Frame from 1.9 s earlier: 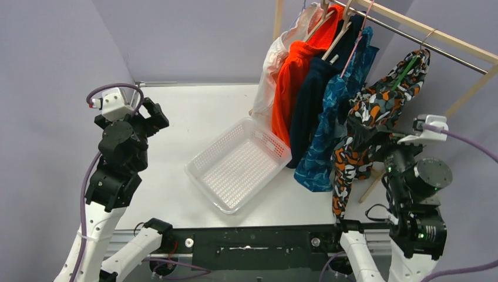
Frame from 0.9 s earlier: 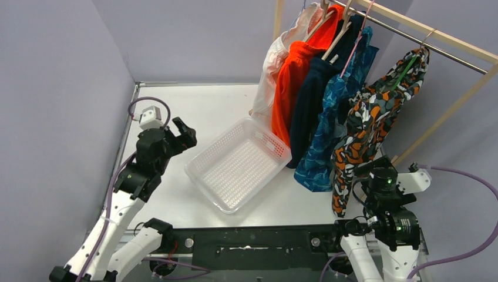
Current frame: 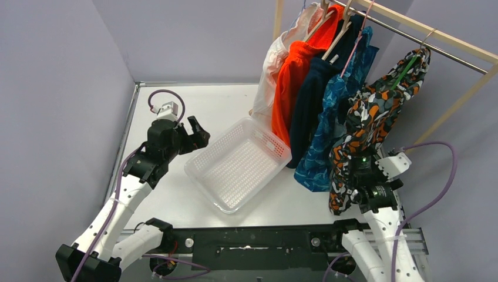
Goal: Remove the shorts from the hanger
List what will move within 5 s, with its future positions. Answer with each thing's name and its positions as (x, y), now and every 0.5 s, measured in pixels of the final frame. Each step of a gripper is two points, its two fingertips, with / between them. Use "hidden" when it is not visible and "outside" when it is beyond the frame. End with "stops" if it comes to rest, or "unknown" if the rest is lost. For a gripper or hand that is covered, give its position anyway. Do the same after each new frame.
orange camouflage shorts: (373, 123) (373, 123) (372, 121) (368, 115) (365, 110) stops
green hanger: (404, 72) (404, 72) (403, 72) (399, 67) (394, 62) stops
white plastic basket: (238, 165) (238, 165) (238, 165) (238, 165) (239, 165) (239, 165) (239, 165) (233, 162) (205, 157) (188, 153) (227, 136)
wooden clothes rack: (373, 90) (373, 90) (373, 90) (370, 85) (367, 81) stops
blue patterned shorts: (335, 115) (335, 115) (334, 114) (330, 110) (326, 106) stops
navy shorts: (317, 90) (317, 90) (316, 89) (313, 84) (310, 80) (308, 78) (307, 79) (307, 80) (306, 82) stops
bright orange shorts: (299, 74) (299, 74) (298, 73) (295, 70) (292, 67) (290, 66) (289, 67) stops
white shorts: (281, 65) (281, 65) (280, 64) (277, 62) (274, 59) (272, 59) (272, 60) (272, 60) (272, 61) (272, 62) (274, 58)
robot's left gripper: (187, 139)/(208, 134) (187, 139)/(208, 134) (190, 139)/(210, 134) (189, 139)/(209, 134) (186, 144)/(206, 137) (180, 155)/(200, 145) (174, 164)/(192, 151) (184, 167)/(197, 159) (159, 164)/(163, 159) (136, 171)/(144, 158) (192, 142)/(211, 138)
robot's right gripper: (363, 162)/(379, 183) (371, 172)/(381, 193) (358, 173)/(369, 192) (345, 165)/(360, 181) (343, 163)/(359, 178) (353, 158)/(369, 174) (348, 156)/(363, 174) (343, 152)/(359, 167) (348, 146)/(366, 161) (349, 146)/(369, 161) (353, 146)/(373, 162)

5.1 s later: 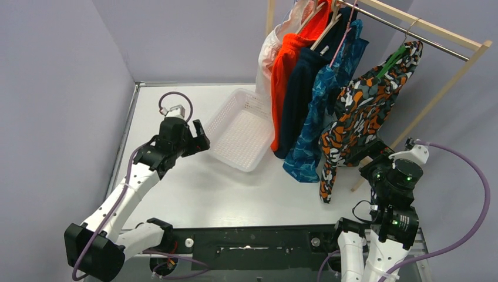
white plastic basket: (241, 130) (240, 130) (229, 131) (201, 135) (197, 136) (183, 138) (165, 143) (157, 145) (167, 147) (172, 148) (175, 148)
robot's left gripper: (188, 146)/(208, 141) (200, 119)/(222, 120) (178, 136)/(198, 137) (131, 151)/(155, 146) (202, 119)/(223, 122) (205, 145)/(224, 146) (187, 153)/(207, 151) (184, 136)/(206, 133) (193, 158)/(212, 155) (190, 148)/(210, 145) (177, 139)/(199, 137)
robot's right gripper: (354, 146)/(374, 162) (353, 146)/(374, 162) (353, 146)/(373, 161) (352, 148)/(372, 163) (354, 147)/(375, 163) (354, 147)/(374, 163) (355, 147)/(377, 162) (362, 121)/(387, 132) (359, 98)/(382, 109) (360, 87)/(375, 96) (372, 101)/(388, 110)

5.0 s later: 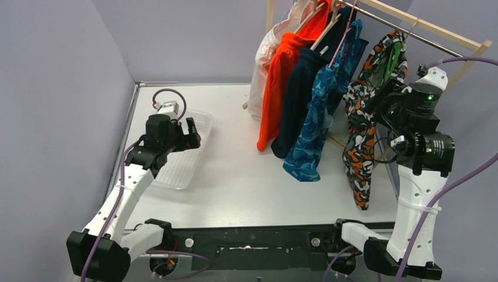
orange camouflage shorts: (370, 111) (366, 106) (370, 110) (370, 117) (369, 105) (371, 104) (360, 124) (345, 153) (328, 171) (313, 182) (312, 185)
green hanger: (392, 62) (393, 58) (401, 61) (392, 65) (393, 62) (393, 61) (379, 86) (357, 127) (325, 154) (306, 161) (310, 159)
blue patterned shorts: (324, 104) (324, 104) (324, 104) (324, 104) (324, 104) (324, 104) (324, 104) (324, 104) (322, 100) (314, 99) (313, 97)
robot's left gripper: (177, 139)/(199, 137) (177, 141)/(199, 139) (177, 141)/(199, 139) (178, 140)/(200, 138) (179, 139)/(200, 136) (179, 135)/(200, 131) (179, 135)/(200, 131) (183, 137)/(204, 134) (184, 144)/(205, 142) (185, 145)/(205, 143) (189, 146)/(208, 144)
robot's right gripper: (372, 101)/(389, 111) (375, 90)/(391, 97) (384, 94)/(386, 94) (385, 90)/(386, 91) (384, 90)/(386, 90) (384, 90)/(385, 90) (373, 115)/(375, 115) (354, 152)/(355, 152) (330, 179)/(331, 180) (319, 184)/(319, 184) (328, 184)/(329, 184)

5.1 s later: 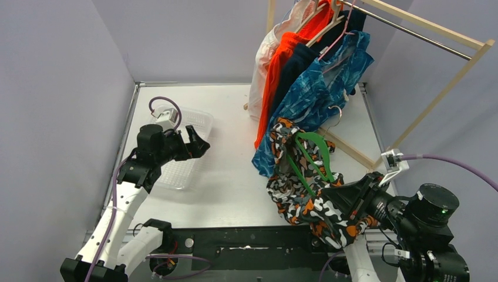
orange camouflage shorts: (312, 185) (312, 172) (314, 162) (306, 161) (282, 179) (261, 171) (253, 169) (255, 183) (259, 183) stops
green hanger: (310, 159) (315, 135) (317, 118) (306, 126) (265, 146) (242, 136) (242, 139) (251, 160) (254, 160) (254, 162) (254, 164)
white plastic basket: (175, 148) (175, 148) (175, 148) (175, 148) (175, 148) (175, 148) (173, 147) (169, 146) (165, 146) stops
robot's left gripper: (189, 146)/(208, 144) (183, 144)/(203, 141) (176, 139)/(198, 136) (185, 126)/(205, 122) (189, 125)/(209, 123) (183, 140)/(203, 138) (180, 135)/(200, 133) (205, 156)/(223, 155) (217, 158)/(233, 158) (230, 153)/(230, 153) (224, 152)/(235, 154)
robot's right gripper: (325, 187)/(326, 187) (320, 167)/(320, 167) (333, 139)/(334, 139) (324, 147)/(325, 147) (281, 160)/(281, 159) (261, 157)/(262, 156) (264, 167)/(264, 166) (268, 176)/(269, 175) (274, 177)/(274, 176) (273, 181)/(274, 180) (274, 183)/(275, 182)

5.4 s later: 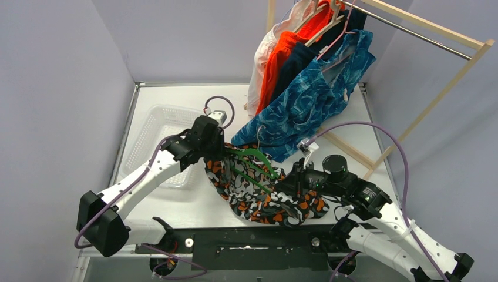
orange camouflage shorts: (259, 188) (261, 189) (266, 190) (266, 192) (268, 193) (268, 193) (267, 193) (264, 193) (265, 193) (268, 192) (270, 189)
green hanger: (254, 165) (256, 167) (259, 167) (255, 166) (257, 165) (257, 165) (254, 166) (250, 167) (252, 166) (256, 166) (259, 151)
robot's left gripper: (224, 153)/(224, 153) (216, 148)/(216, 148) (214, 145)/(214, 145) (215, 149)/(215, 149) (205, 147)/(222, 145) (246, 139)/(260, 144) (264, 143)/(267, 144) (257, 143)/(257, 143) (257, 140)/(257, 140) (259, 139)/(259, 139) (247, 132)/(247, 132)
robot's right gripper: (276, 185)/(277, 184) (284, 188)/(284, 188) (293, 190)/(294, 190) (292, 186)/(293, 186) (283, 181)/(284, 181) (282, 182)/(283, 182) (279, 182)/(280, 182) (279, 182)/(285, 178) (292, 174)/(292, 174) (305, 169)/(306, 169) (318, 162)/(319, 162)

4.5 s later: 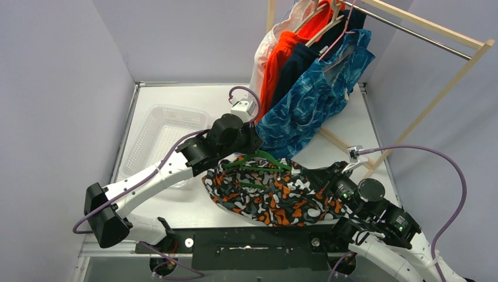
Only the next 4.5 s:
orange camouflage shorts: (268, 192) (270, 189) (273, 183) (269, 183) (268, 184) (267, 183) (263, 182) stops
green hanger: (256, 166) (259, 150) (252, 160) (246, 168) (244, 170) (245, 169) (248, 166) (251, 168) (253, 170) (254, 171)
robot's left gripper: (259, 139)/(259, 139) (243, 130)/(243, 130) (234, 122)/(234, 122) (231, 127)/(231, 127) (230, 131)/(230, 131) (231, 132)/(231, 132) (223, 131)/(237, 130) (218, 121)/(237, 118) (229, 116)/(243, 117) (222, 117)/(239, 117)
robot's right gripper: (305, 169)/(306, 169) (321, 162)/(321, 162) (320, 164)/(320, 164) (291, 163)/(305, 161) (264, 167)/(277, 161) (249, 181)/(258, 175) (260, 178)/(260, 177) (269, 182)/(269, 182) stops

